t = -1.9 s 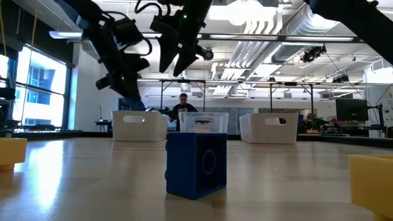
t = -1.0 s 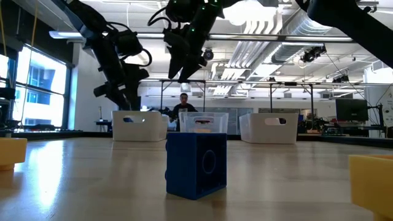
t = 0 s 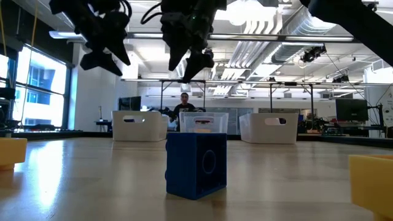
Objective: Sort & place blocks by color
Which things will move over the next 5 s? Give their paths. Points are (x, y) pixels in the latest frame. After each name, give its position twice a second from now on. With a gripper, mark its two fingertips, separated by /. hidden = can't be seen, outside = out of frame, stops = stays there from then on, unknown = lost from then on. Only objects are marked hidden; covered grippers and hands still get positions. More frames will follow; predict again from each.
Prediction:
yellow block: (382, 186) (382, 186) (382, 186) (382, 186) (382, 186) (382, 186) (382, 186) (386, 187) (387, 187) (309, 94) (219, 79)
robot's left gripper: (122, 74)/(129, 66) (118, 65)/(123, 54) (107, 56)/(106, 41) (95, 50)/(89, 32) (93, 49)/(86, 30) (92, 49)/(86, 30) (93, 49)/(86, 30) (95, 51)/(90, 33) (95, 51)/(90, 33) (96, 51)/(90, 34) (95, 58)/(98, 43)
robot's right gripper: (172, 71)/(184, 82) (167, 46)/(183, 66) (171, 1)/(201, 37) outside/(260, 16) outside/(332, 29) (317, 75)/outside (371, 173)/outside outside outside (300, 113)/(323, 112) (218, 87)/(228, 86)

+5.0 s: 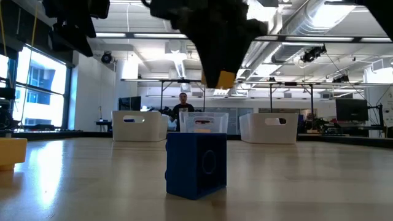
yellow block: (219, 79) (210, 85) (205, 92) (204, 97) (200, 109) (196, 131) (204, 132) stops
long yellow block: (6, 153) (6, 153) (6, 153) (6, 153) (6, 153) (5, 152) (1, 148) (0, 142) stops
robot's left gripper: (95, 58)/(98, 43) (78, 67)/(86, 55) (60, 70)/(72, 58) (37, 93)/(55, 84) (39, 109)/(65, 95) (16, 137)/(51, 122) (13, 156)/(52, 148) (27, 121)/(52, 121) (6, 105)/(4, 115) outside (5, 78)/outside
robot's right gripper: (218, 87)/(228, 86) (206, 93)/(210, 91) (206, 96)/(209, 94) (201, 101)/(205, 101) (201, 101)/(205, 102) (196, 100)/(202, 102) (198, 101)/(204, 103) (197, 101)/(203, 103) (195, 100)/(202, 102) (194, 99)/(202, 102) (192, 98)/(200, 102)

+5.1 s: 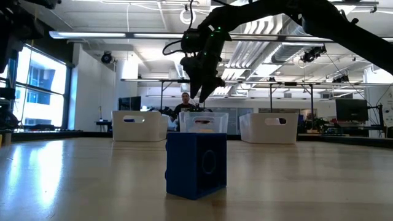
long yellow block: (0, 142) (0, 142) (0, 142) (0, 142) (1, 143) (1, 138) (8, 84) (31, 30) hidden hidden hidden
robot's left gripper: (5, 79)/outside outside outside outside outside outside outside (45, 57)/(30, 44) (83, 14)/outside outside outside
robot's right gripper: (192, 98)/(200, 102) (192, 98)/(200, 102) (192, 98)/(200, 102) (192, 98)/(199, 102) (191, 98)/(199, 102) (190, 91)/(198, 99) (185, 49)/(190, 63) (174, 2)/(176, 24) outside outside outside

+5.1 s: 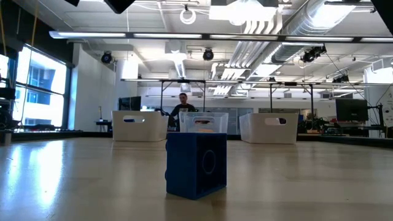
long yellow block: hidden hidden hidden hidden hidden (169, 28) (191, 66) (204, 99) (202, 124) (203, 134) (203, 134)
robot's left gripper: outside outside outside outside outside (158, 40)/(153, 20) (145, 69)/(148, 62) (133, 71)/(139, 70) (124, 77)/(132, 76) (119, 76)/(126, 75) (104, 85)/(109, 84)
robot's right gripper: outside outside outside outside outside (170, 22)/(173, 26) (189, 60)/(192, 61) (201, 94)/(204, 95) (198, 106)/(203, 108) (187, 84)/(193, 89) (167, 56)/(172, 67)

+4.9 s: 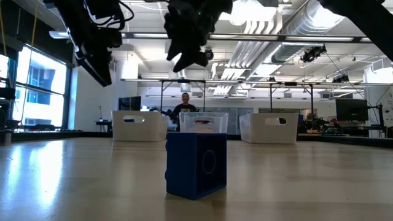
square blue block: (196, 165) (196, 165) (196, 165) (196, 165) (196, 165) (187, 160) (149, 120) (135, 94) (144, 93) (150, 97) (150, 107)
robot's left gripper: (106, 84)/(111, 83) (96, 88)/(99, 87) (91, 89)/(94, 84) (87, 88)/(91, 82) (87, 87)/(90, 82) (87, 87)/(89, 82) (92, 87)/(93, 86) (91, 88)/(93, 90) (94, 87)/(99, 89) (107, 83)/(114, 82) (123, 77)/(130, 71)
robot's right gripper: (170, 62)/(176, 72) (162, 18)/(164, 38) outside/(169, 7) (204, 63)/(169, 74) (222, 141)/(179, 141) (200, 168)/(185, 165) (151, 128)/(151, 129) (135, 93)/(139, 94) (142, 92)/(145, 93) (147, 96)/(150, 96) (144, 101)/(151, 104)

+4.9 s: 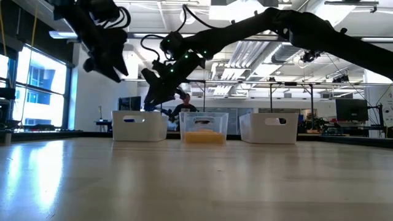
robot's left gripper: (117, 80)/(125, 76) (124, 59)/(129, 49) (109, 43)/(109, 29) (102, 49)/(101, 38) (108, 66)/(109, 54) (109, 67)/(110, 57) stops
robot's right gripper: (145, 102)/(150, 104) (146, 88)/(154, 91) (139, 49)/(147, 56) (138, 10)/(145, 21) (168, 6)/(175, 15) (220, 3)/(224, 10) (250, 19)/(254, 25) (280, 28)/(284, 36) (288, 43)/(288, 54) (288, 61)/(289, 72) (289, 76)/(291, 85)

